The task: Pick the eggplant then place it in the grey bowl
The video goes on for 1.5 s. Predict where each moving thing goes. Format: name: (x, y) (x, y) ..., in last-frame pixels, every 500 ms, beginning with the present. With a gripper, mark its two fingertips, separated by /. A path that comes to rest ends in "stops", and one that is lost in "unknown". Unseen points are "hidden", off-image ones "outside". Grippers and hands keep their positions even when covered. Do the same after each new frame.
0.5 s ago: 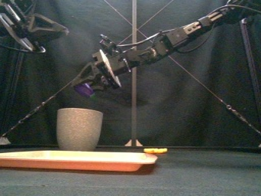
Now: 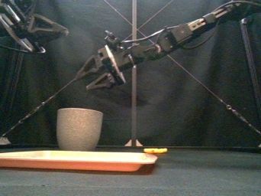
right gripper: (76, 78)/(86, 88) (136, 33)/(138, 49) (176, 25)/(171, 43) (217, 18)/(204, 37)

